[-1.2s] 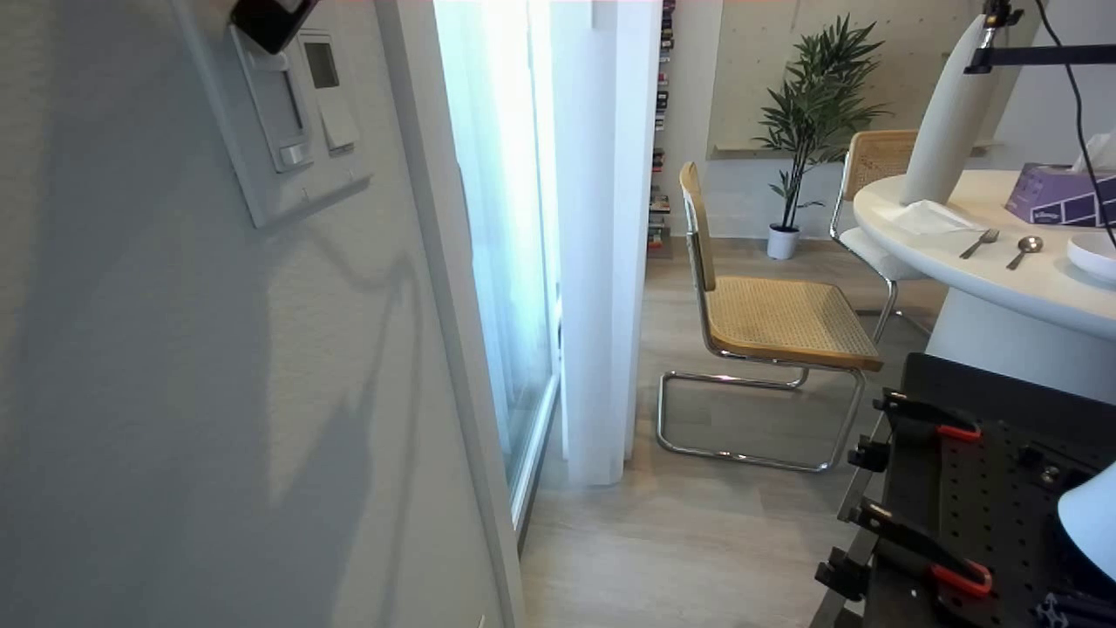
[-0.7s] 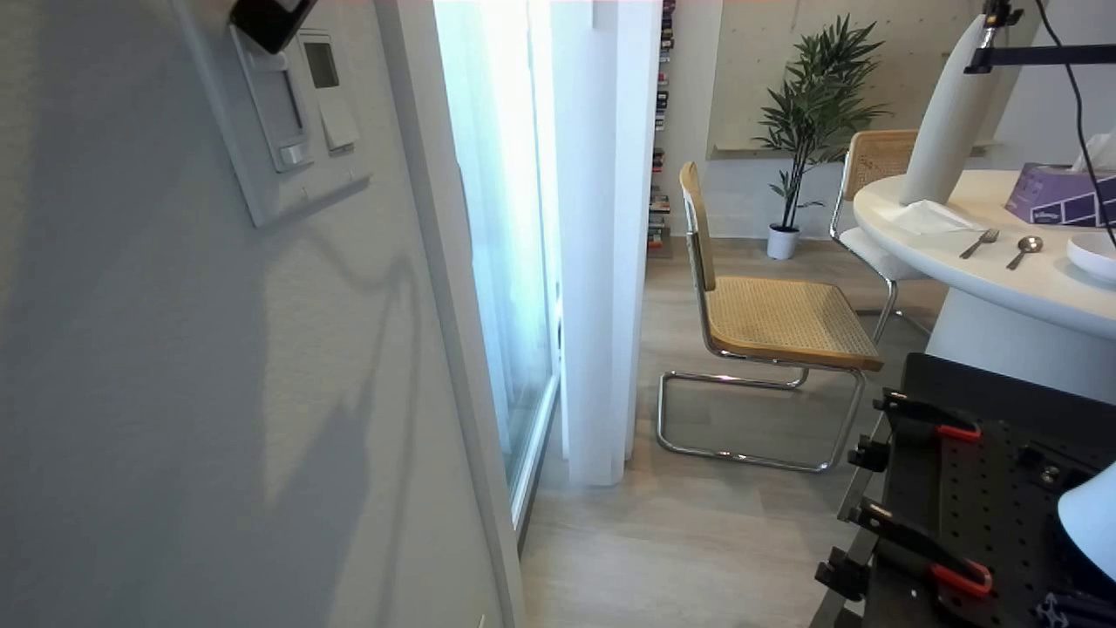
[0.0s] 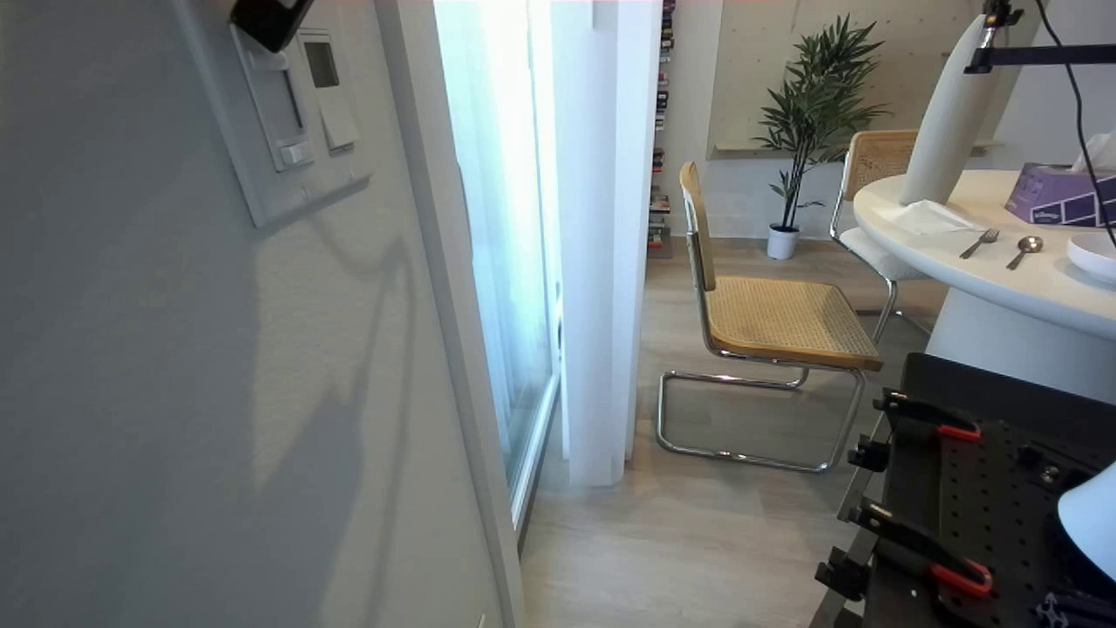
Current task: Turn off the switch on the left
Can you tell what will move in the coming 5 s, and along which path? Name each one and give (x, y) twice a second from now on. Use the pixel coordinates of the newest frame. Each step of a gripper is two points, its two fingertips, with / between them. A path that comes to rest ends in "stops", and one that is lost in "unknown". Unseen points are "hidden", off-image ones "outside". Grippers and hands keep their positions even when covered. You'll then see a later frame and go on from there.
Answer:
white dimmer slider: (269, 59) (269, 59) (269, 59) (269, 59) hidden (269, 59) (269, 59) (270, 64) (273, 76) (275, 83) (277, 91)
black robot gripper: (246, 35)/(263, 38) (288, 73)/(306, 76) (296, 99)/(314, 102) (299, 121)/(317, 123) (269, 76)/(288, 79) (281, 50)/(300, 53) (280, 49)/(299, 54) (276, 72)/(295, 75) (278, 85)/(297, 88) (280, 91)/(299, 95) (282, 98)/(300, 102)

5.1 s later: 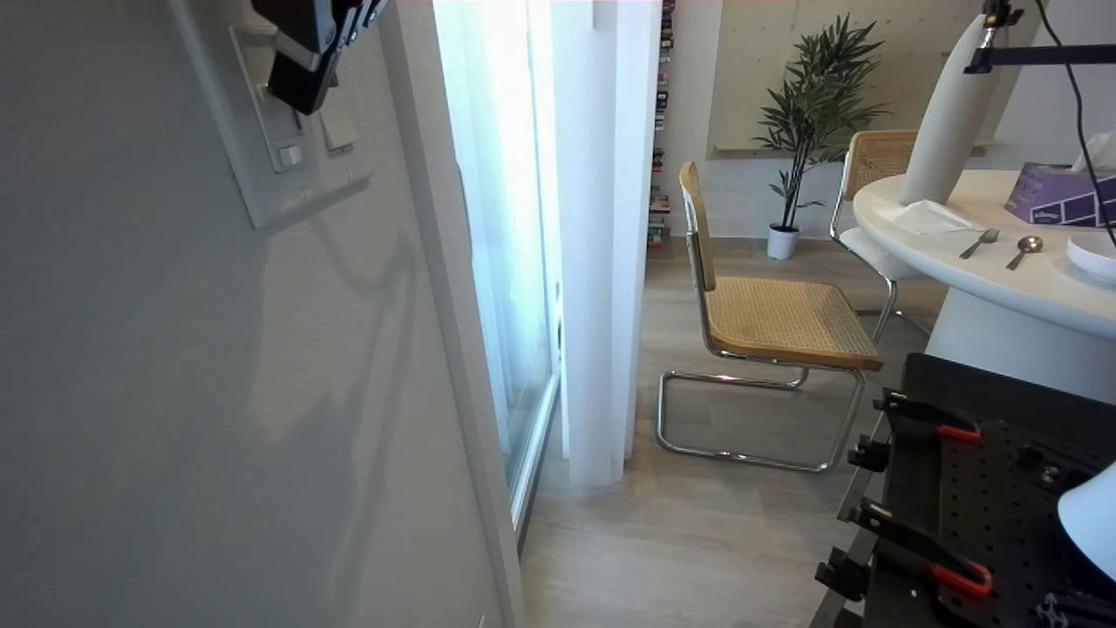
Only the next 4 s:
white dimmer slider: (277, 92) (277, 92) (282, 109) stops
black robot gripper: (282, 99)/(300, 103) (282, 99)/(300, 103) (286, 115)/(304, 119) (274, 98)/(292, 102) (268, 56)/(287, 60) (277, 16)/(296, 21) outside outside outside

